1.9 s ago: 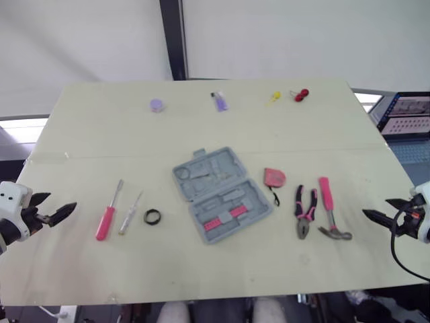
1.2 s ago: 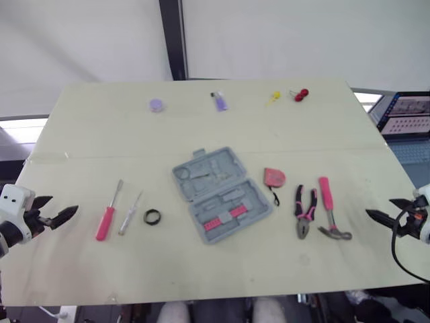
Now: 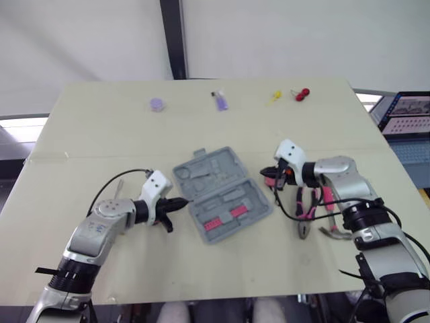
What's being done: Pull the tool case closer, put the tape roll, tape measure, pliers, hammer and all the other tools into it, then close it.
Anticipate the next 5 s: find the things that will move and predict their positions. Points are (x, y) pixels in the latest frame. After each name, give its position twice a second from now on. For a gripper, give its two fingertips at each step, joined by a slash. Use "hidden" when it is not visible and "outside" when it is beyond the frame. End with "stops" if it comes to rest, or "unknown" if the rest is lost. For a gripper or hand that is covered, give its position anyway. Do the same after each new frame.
grey plastic tool case: (222, 195) (222, 195) (222, 195) (222, 199) (223, 208) (224, 226) (224, 246) (225, 259) (227, 265) stops
left gripper: (189, 202)/(186, 199) (181, 204)/(178, 201) (185, 205)/(183, 202) (188, 206)/(186, 204) (189, 208)/(187, 206) (188, 222)/(186, 220) (188, 240)/(185, 237) (188, 252)/(186, 249) (189, 257)/(187, 254) (171, 251)/(165, 249) (126, 237)/(110, 234)
right gripper: (259, 172)/(262, 170) (258, 172)/(261, 169) (253, 175)/(255, 172) (250, 183)/(252, 180) (251, 197)/(254, 195) (253, 217)/(255, 215) (256, 238)/(258, 236) (259, 252)/(261, 250) (261, 258)/(263, 256) (278, 252)/(284, 250) (321, 237)/(335, 234)

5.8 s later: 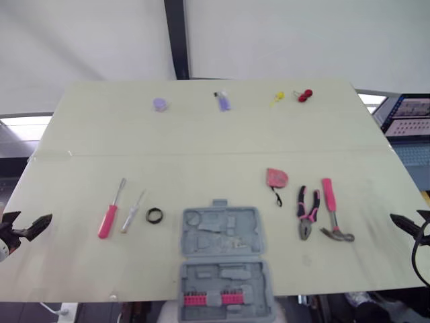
black tape roll: (155, 215) (153, 216) (152, 216) (151, 217) (151, 217) (151, 217) (150, 217) (152, 211) (157, 207) (169, 211) (181, 215)
left gripper: (52, 214)/(21, 211) (86, 217)/(65, 213) (120, 221)/(108, 214) (153, 224)/(152, 216) (152, 226)/(151, 218) (152, 226)/(151, 220) (153, 224)/(151, 218) (157, 217)/(154, 213) (162, 213)/(159, 209) (175, 216)/(172, 213) (187, 220)/(185, 217)
right gripper: (390, 214)/(417, 210) (331, 220)/(350, 205) (272, 225)/(283, 201) (213, 231)/(216, 196) (214, 232)/(216, 197) (214, 232)/(217, 197) (215, 228)/(218, 195) (218, 221)/(222, 187) (222, 217)/(227, 180) (225, 220)/(232, 184) (228, 223)/(236, 188)

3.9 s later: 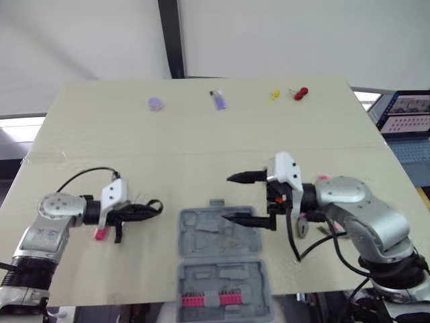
black tape roll: (155, 207) (167, 210) (179, 214) (188, 217) stops
left gripper: (160, 212)/(157, 209) (172, 216)/(169, 212) (184, 219)/(182, 216) (194, 222)/(192, 219) (192, 225)/(191, 218) (192, 228)/(195, 213) (193, 222)/(195, 214) (196, 225)/(195, 214) (195, 224)/(195, 213) (161, 213)/(152, 201) (98, 201)/(73, 192)
right gripper: (221, 216)/(226, 180) (224, 219)/(231, 183) (228, 223)/(235, 187) (231, 226)/(239, 190) (231, 226)/(240, 191) (231, 227)/(240, 192) (231, 227)/(240, 192) (231, 227)/(240, 191) (235, 222)/(244, 188) (287, 212)/(303, 189) (363, 206)/(391, 200)

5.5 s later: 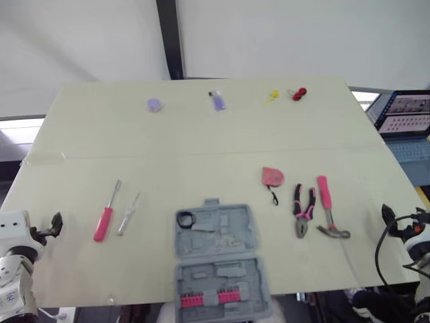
pink tape measure: (273, 178) (273, 178) (273, 178) (273, 178) (273, 181) (274, 199) (276, 223) (277, 235) (279, 246) (280, 252) (280, 253)
left gripper: (59, 212)/(27, 215) (121, 202)/(95, 193) (196, 211)/(182, 186) (227, 221)/(217, 191) (231, 223)/(221, 192) (229, 234)/(223, 202) (227, 249)/(227, 215) (227, 252)/(228, 218) (227, 256)/(229, 221) (225, 259)/(229, 223) (223, 261)/(228, 225)
right gripper: (384, 204)/(417, 207) (332, 194)/(360, 191) (279, 190)/(291, 187) (264, 193)/(269, 191) (267, 196)/(271, 194) (273, 215)/(277, 214) (275, 242)/(280, 237) (282, 254)/(289, 240) (288, 267)/(299, 243) (288, 272)/(295, 242) (284, 271)/(284, 239)

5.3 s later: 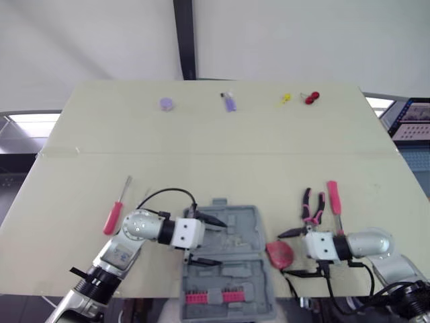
black tape roll: hidden hidden hidden hidden (192, 218) (190, 219) (189, 219) (189, 219) (189, 221) (188, 224) (187, 226)
pink tape measure: (280, 254) (280, 254) (280, 253) (260, 229) (246, 217) (244, 218) (242, 217) (241, 217) (240, 218) (239, 221) (237, 223)
left gripper: (222, 263)/(227, 226) (222, 262)/(227, 226) (223, 261)/(227, 225) (216, 245)/(214, 211) (214, 236)/(208, 204) (218, 237)/(211, 205) (219, 238)/(213, 206) stops
right gripper: (282, 271)/(277, 237) (280, 270)/(270, 238) (281, 266)/(273, 240) (258, 243)/(255, 216) (244, 232)/(242, 204) (242, 232)/(241, 205) (241, 231)/(239, 204) (242, 233)/(239, 200) (243, 232)/(240, 201) (243, 227)/(241, 205) (243, 224)/(242, 209)

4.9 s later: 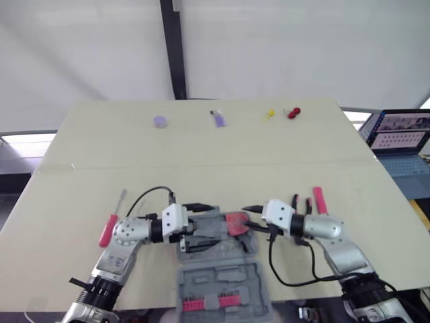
pink tape measure: (237, 223) (237, 225) (238, 229) (239, 231) (239, 232) (240, 230) (240, 222) stops
left gripper: (220, 241)/(216, 208) (220, 241)/(216, 208) (219, 242)/(214, 210) (216, 235)/(208, 204) (201, 223)/(190, 196) (140, 200)/(117, 186) (97, 207)/(67, 206) (81, 212)/(49, 215) stops
right gripper: (243, 223)/(241, 209) (236, 227)/(237, 215) (234, 230)/(236, 219) (236, 230)/(241, 217) (250, 227)/(258, 212) (304, 214)/(326, 202) (339, 211)/(368, 209) (351, 213)/(380, 215) stops

